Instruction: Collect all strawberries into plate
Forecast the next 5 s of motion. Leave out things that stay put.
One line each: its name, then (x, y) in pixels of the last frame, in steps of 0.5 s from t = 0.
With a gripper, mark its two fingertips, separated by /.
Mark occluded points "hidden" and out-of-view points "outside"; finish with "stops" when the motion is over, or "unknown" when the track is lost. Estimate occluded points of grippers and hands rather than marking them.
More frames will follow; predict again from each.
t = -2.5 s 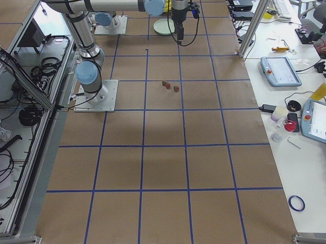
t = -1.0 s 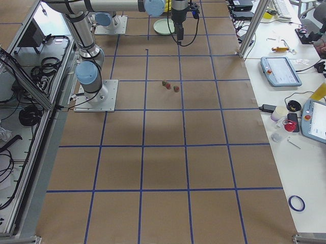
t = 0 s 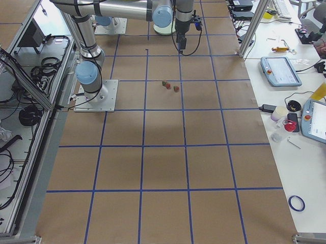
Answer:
red strawberry: (176, 89) (176, 89) (176, 89) (176, 89) (176, 89) (176, 89) (176, 85) (177, 69) (177, 52) (168, 46) (167, 46)
robot's right gripper: (178, 43)/(180, 53) (182, 60)/(184, 70) (179, 73)/(180, 83) (177, 80)/(177, 90) (175, 83)/(176, 92) (175, 86)/(175, 92) (178, 86)/(178, 90) (183, 72)/(183, 75) (178, 50)/(177, 53) (168, 44)/(168, 46) (166, 44)/(165, 48)

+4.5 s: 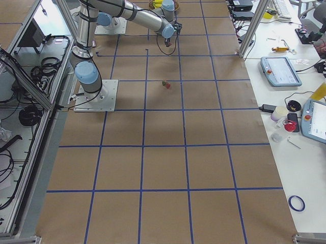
red strawberry: (168, 86) (168, 86) (168, 86) (168, 86) (168, 86) (168, 86) (169, 85) (171, 83) (174, 81) (172, 72) (166, 56)
robot's right gripper: (168, 44)/(167, 47) (166, 44)/(165, 49) (171, 43)/(169, 51) (184, 58)/(180, 66) (184, 76)/(180, 85) (175, 81)/(169, 89) (172, 83)/(165, 90) (170, 85)/(166, 89) (173, 84)/(170, 87) (181, 67)/(179, 71) (170, 50)/(169, 53)

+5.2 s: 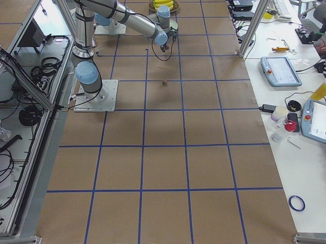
red strawberry: (163, 49) (159, 49) (155, 49) (153, 49) (153, 49) hidden hidden hidden hidden (153, 49) (153, 49)
strawberry with green top: (164, 83) (164, 83) (164, 83) (164, 83) (164, 83) (164, 83) (166, 82) (167, 82) (173, 67) (172, 53) (169, 45)
robot's right gripper: (165, 48)/(164, 52) (157, 50)/(156, 53) (157, 47)/(156, 53) (166, 44)/(163, 53) (175, 62)/(171, 71) (169, 76)/(168, 85) (165, 78)/(164, 87) (166, 81)/(166, 85) (176, 65)/(175, 69) (172, 49)/(171, 52) (173, 40)/(172, 43)

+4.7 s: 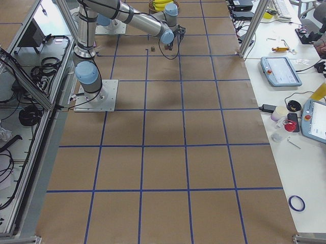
robot's right gripper: (171, 46)/(171, 50) (171, 39)/(170, 42) (169, 39)/(168, 43) (170, 35)/(168, 43) (180, 43)/(178, 52) (178, 65)/(178, 75) (181, 62)/(182, 73) (182, 47)/(183, 58) (180, 41)/(182, 52) (176, 38)/(178, 48) (175, 36)/(177, 47)

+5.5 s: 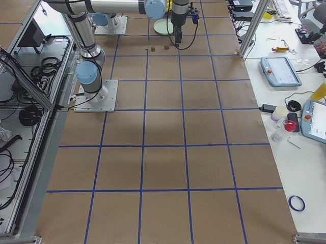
strawberry with green top: (172, 44) (172, 44) (172, 44) (172, 44) (171, 39) (170, 31) (169, 26) (166, 28) (165, 29) (165, 29) hidden
robot's left gripper: (177, 8)/(176, 15) (175, 24)/(176, 31) (174, 34)/(175, 41) (173, 38)/(174, 45) (174, 40)/(174, 43) (176, 31)/(176, 34) (168, 24)/(168, 27) (167, 25)/(167, 29) (170, 25)/(171, 32) (169, 36)/(170, 43) (168, 42)/(168, 48)

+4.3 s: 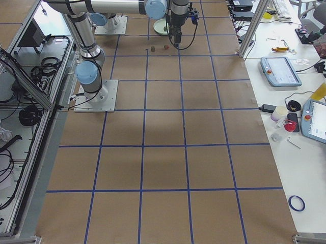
red strawberry: (167, 47) (167, 47) (167, 47) (169, 42) (170, 37) (170, 32) (170, 26) hidden hidden hidden hidden
robot's left gripper: (170, 30)/(171, 38) (168, 40)/(169, 47) (167, 44)/(168, 49) (169, 43)/(170, 45) (174, 27)/(174, 29) (169, 24)/(169, 26) (171, 21)/(170, 26) (170, 27)/(171, 34) (163, 38)/(164, 45) (156, 44)/(156, 51) (155, 47)/(155, 51)

